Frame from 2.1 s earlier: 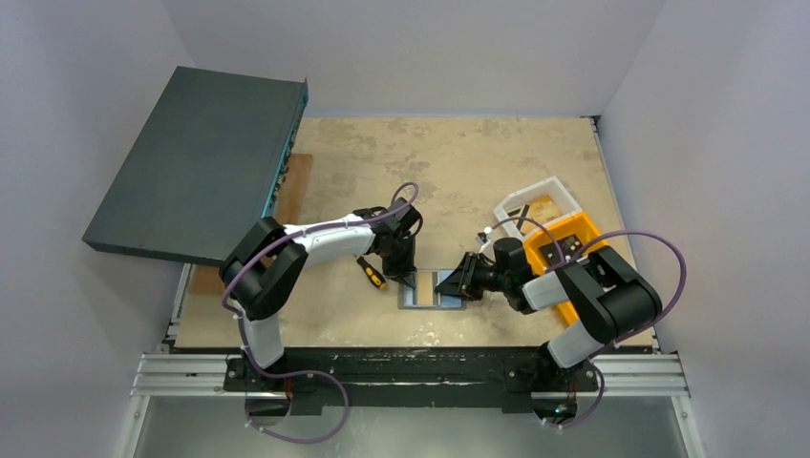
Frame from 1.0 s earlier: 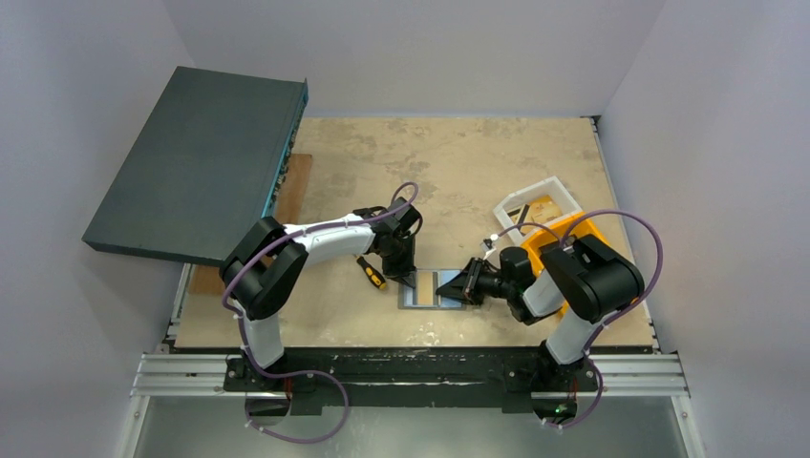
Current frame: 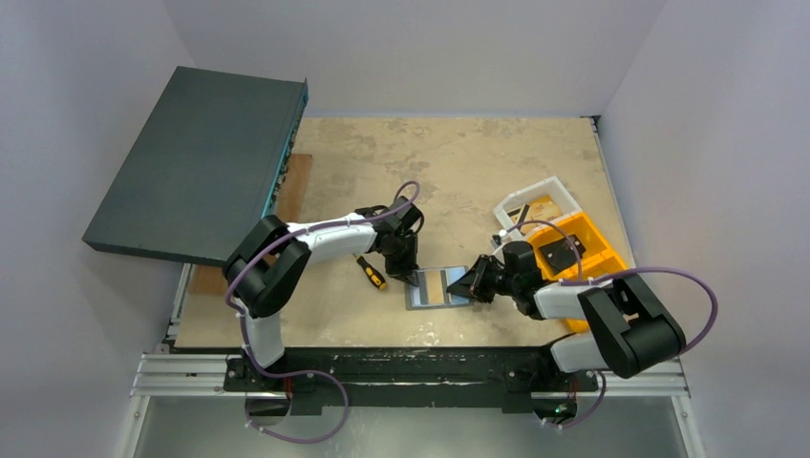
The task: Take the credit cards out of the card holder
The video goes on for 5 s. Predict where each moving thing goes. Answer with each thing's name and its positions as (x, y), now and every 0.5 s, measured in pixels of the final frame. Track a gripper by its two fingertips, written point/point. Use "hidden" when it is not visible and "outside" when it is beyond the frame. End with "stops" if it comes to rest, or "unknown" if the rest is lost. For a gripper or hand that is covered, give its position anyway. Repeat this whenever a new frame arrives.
gold credit card: (435, 287) (435, 291) (434, 295) (434, 296) (433, 293) (433, 292) (439, 289) (438, 288) (439, 288) (444, 289) (455, 290)
robot's right gripper: (449, 289)/(449, 289) (454, 289)/(454, 289) (461, 288)/(461, 288) (446, 296)/(446, 296) (446, 294)/(446, 294) (447, 293)/(447, 293) (455, 289)/(455, 289) (448, 290)/(450, 291) (450, 291)/(450, 291) (460, 292)/(460, 292) (468, 293)/(468, 293)

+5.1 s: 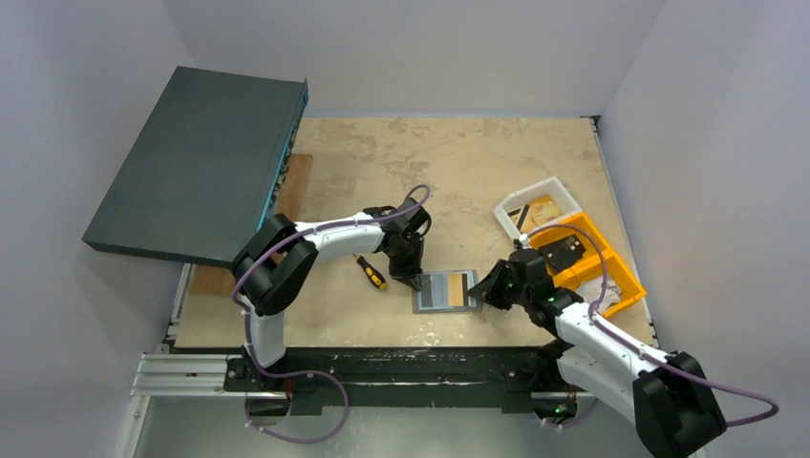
gold credit card: (458, 290) (461, 285) (463, 280) (458, 276) (444, 262) (441, 254) (446, 247) (452, 243) (467, 244) (505, 224) (537, 212)
robot's left gripper: (419, 288)/(419, 288) (415, 286)/(415, 286) (416, 273)/(425, 273) (424, 264)/(442, 263) (425, 260)/(439, 254) (438, 251)/(442, 247) (444, 244)/(444, 244) (445, 241)/(445, 241) (413, 249)/(436, 241) (373, 262)/(401, 265) (367, 270)/(394, 276)
robot's right gripper: (470, 291)/(470, 291) (473, 284)/(473, 284) (472, 277)/(472, 277) (464, 275)/(464, 275) (454, 258)/(454, 258) (450, 251)/(450, 251) (447, 247)/(453, 252) (450, 244)/(450, 244) (465, 246)/(465, 246) (505, 218)/(505, 218) (535, 201)/(535, 201)

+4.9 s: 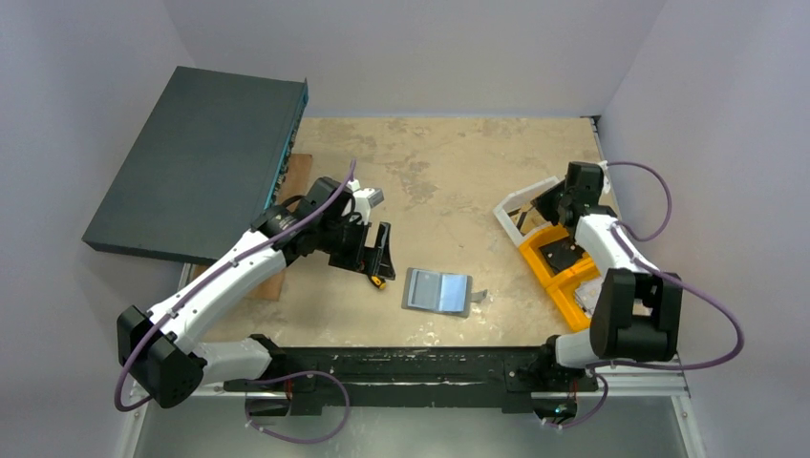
robot's left gripper: (367, 270)/(394, 276) (367, 270)/(394, 275) (368, 272)/(396, 277) (367, 268)/(398, 270) (363, 259)/(395, 253) (364, 264)/(393, 258) (391, 277)/(398, 275) (409, 283)/(409, 283) stops
robot's right gripper: (534, 202)/(534, 202) (531, 200)/(533, 202) (530, 182)/(546, 204) (481, 203)/(503, 219) (430, 268)/(450, 272) (424, 284)/(440, 286) (425, 283)/(425, 283) (425, 282)/(425, 282) (427, 281)/(431, 282) (436, 281)/(440, 282) (443, 285)/(446, 285)

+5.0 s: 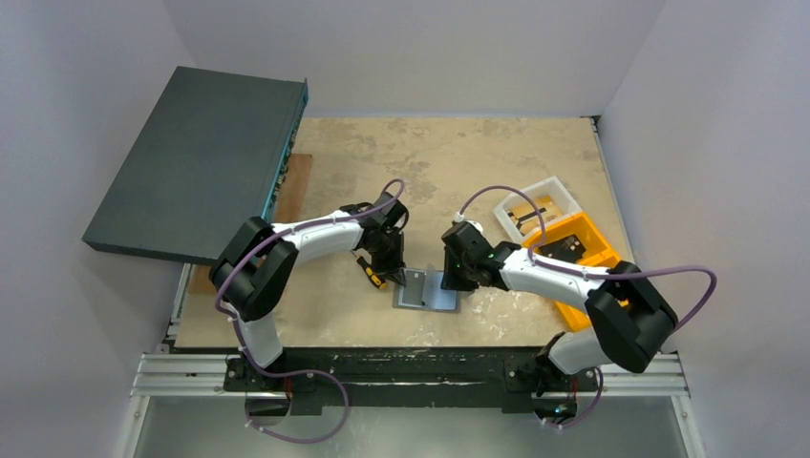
robot's left gripper: (405, 283)/(405, 283) (413, 280)/(413, 280) (444, 289)/(444, 289) (440, 281)/(440, 280) (406, 280)/(407, 279) stops
robot's right gripper: (443, 285)/(446, 285) (438, 264)/(441, 264) (458, 255)/(461, 256) (446, 265)/(450, 266) (427, 277)/(432, 278) (425, 282)/(430, 284) (420, 281)/(425, 283) (428, 282)/(432, 285) stops

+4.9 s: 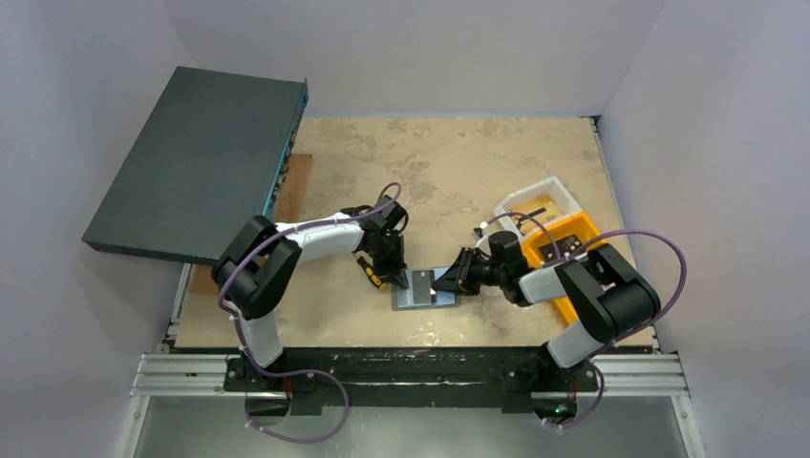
black credit card: (423, 287) (423, 287) (428, 287) (434, 286) (438, 284) (439, 278) (446, 267) (485, 249) (539, 247) (562, 253) (561, 254)
robot's left gripper: (406, 286)/(406, 286) (406, 286)/(406, 286) (406, 286)/(406, 286) (405, 285)/(405, 285) (404, 281)/(404, 281) (405, 267)/(413, 265) (399, 265)/(413, 263) (385, 264)/(405, 265) (383, 269)/(402, 272) stops
robot's right gripper: (433, 285)/(434, 286) (432, 285)/(433, 286) (435, 286)/(435, 286) (443, 285)/(443, 285) (446, 282)/(446, 282) (447, 278)/(447, 278) (449, 268)/(449, 268) (481, 246)/(481, 246) (539, 241)/(539, 241) (578, 248)/(578, 248) (579, 250)/(579, 250)

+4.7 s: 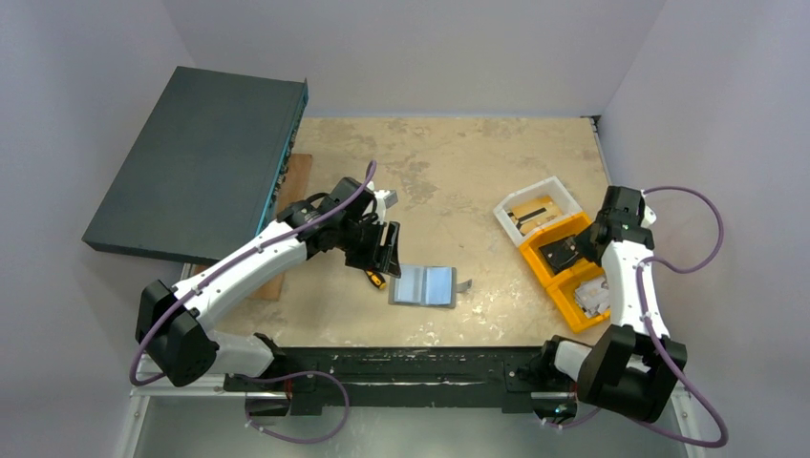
yellow and black screwdriver: (366, 267) (366, 267) (366, 267) (366, 267) (366, 267) (366, 267) (366, 267) (358, 271) (351, 276) stops
robot's left gripper: (381, 272)/(400, 275) (381, 272)/(400, 275) (381, 272)/(400, 275) (378, 274)/(398, 276) (367, 268)/(387, 266) (365, 276)/(385, 273) (371, 281)/(389, 277) (387, 285)/(391, 284) (394, 286)/(394, 286) stops
robot's right gripper: (581, 250)/(581, 250) (572, 246)/(577, 251) (567, 227)/(575, 237) (501, 225)/(516, 234) (426, 268)/(443, 271) (408, 274)/(424, 275) (413, 278)/(415, 278) (407, 278)/(407, 278) (408, 279)/(409, 279) (413, 280)/(417, 281) (422, 281)/(424, 282)

